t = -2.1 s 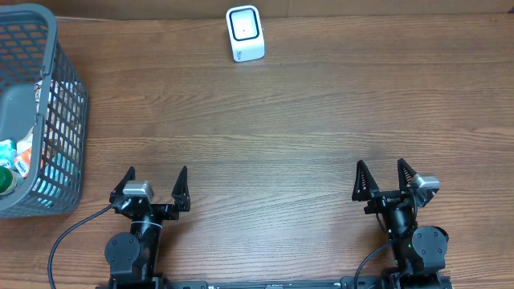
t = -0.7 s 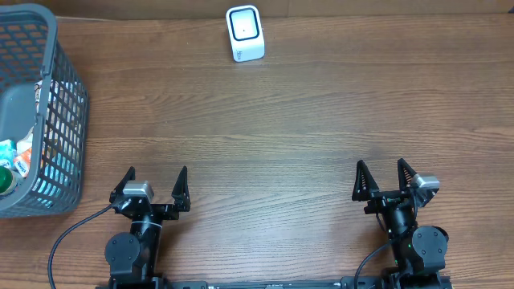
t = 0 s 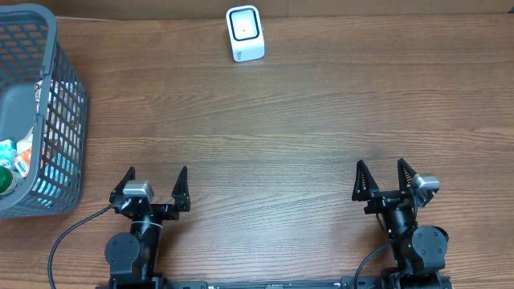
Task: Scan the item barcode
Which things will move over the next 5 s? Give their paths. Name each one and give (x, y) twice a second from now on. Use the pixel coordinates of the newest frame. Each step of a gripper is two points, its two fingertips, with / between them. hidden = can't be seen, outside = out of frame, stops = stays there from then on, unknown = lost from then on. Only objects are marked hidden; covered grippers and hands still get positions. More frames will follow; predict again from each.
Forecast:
robot's left gripper: (136, 170)/(177, 169) (146, 167)/(188, 172) (134, 141)/(180, 146) (130, 92)/(177, 87) (79, 67)/(119, 48) outside outside/(6, 100) (14, 153)/(32, 135) (19, 157)/(34, 143) (28, 159)/(37, 151) (35, 159)/(35, 159)

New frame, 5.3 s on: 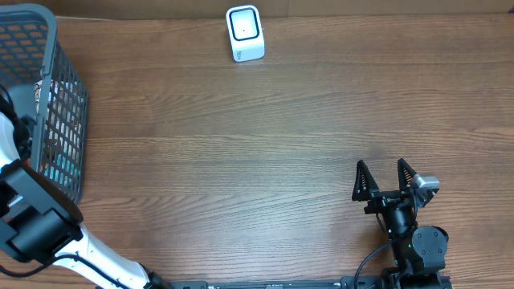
small orange tissue pack: (25, 161) (25, 161) hidden hidden (25, 159) hidden hidden hidden hidden hidden (169, 96)
robot's left gripper: (24, 151)/(24, 151) (12, 160)/(33, 141) (16, 170)/(36, 153) (29, 162)/(29, 162) (16, 140)/(16, 140) (11, 146)/(25, 128) (12, 161)/(29, 137) (25, 167)/(26, 166) (27, 157)/(27, 157) outside (166, 87)/(167, 87)

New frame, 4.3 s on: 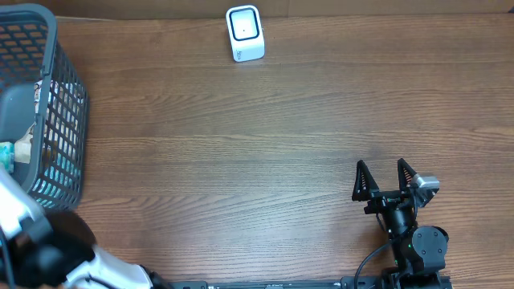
small orange tissue pack: hidden (169, 96) (192, 122) (207, 140) stops
teal wipes packet: (47, 176) (47, 176) (47, 176) (47, 176) (47, 176) (47, 176) (47, 176) (47, 176) (47, 177) (47, 179) (33, 167)
robot's left gripper: outside (122, 64)/(122, 64) (205, 125)/(205, 125) (182, 135)/(218, 141) (151, 62)/(199, 61) outside/(10, 68) outside (12, 173)/(41, 144) (32, 183)/(61, 157) (50, 176)/(51, 175) (38, 167)/(38, 167)

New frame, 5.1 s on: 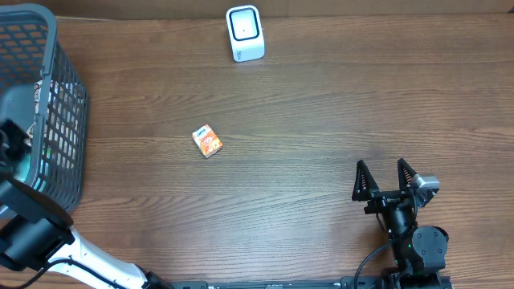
teal wipes packet: (29, 163) (1, 120) (73, 74) (175, 83) (229, 123) (258, 149) stops
robot's left gripper: (21, 154)/(21, 154) outside outside (193, 64)/(193, 64) (269, 112)/(269, 112) (267, 135)/(272, 137) (264, 96)/(300, 106) (75, 16)/(134, 0) outside outside outside/(31, 101)

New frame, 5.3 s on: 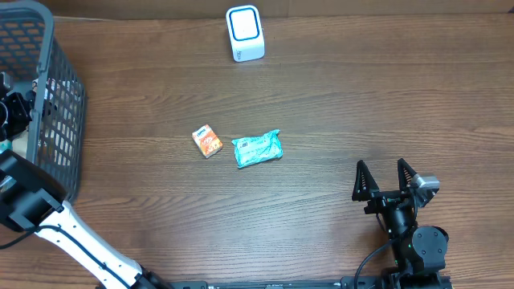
white and brown snack bag: (47, 123) (46, 122) (46, 121) (46, 122) (46, 123) (46, 125) (46, 128) (43, 134) stops
robot's left gripper: (23, 125)/(49, 110) (22, 124)/(49, 109) outside/(32, 92) outside/(38, 98) (26, 126)/(64, 117) (41, 126)/(61, 121) (44, 130)/(60, 125) (1, 100)/(20, 92) outside/(5, 94) outside/(30, 133) (12, 157)/(46, 138)

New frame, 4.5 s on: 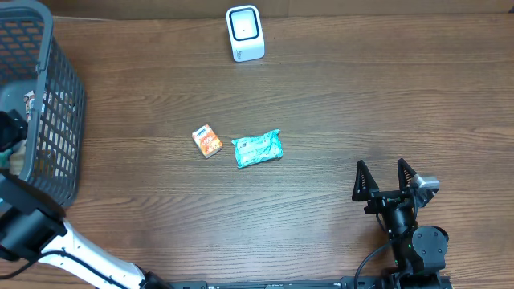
white and brown snack bag: (43, 134) (44, 133) (44, 132) (44, 132) (44, 130) (45, 128) (45, 128) (45, 128) (44, 129) (45, 131) (35, 120)
robot's left gripper: outside/(30, 133) (12, 157)/(46, 138) (25, 151)/(45, 141) (33, 151)/(45, 143) (18, 128)/(25, 123) outside outside/(18, 117) (6, 151)/(44, 134) (16, 148)/(50, 135) (34, 139)/(35, 139) (22, 133)/(23, 133)

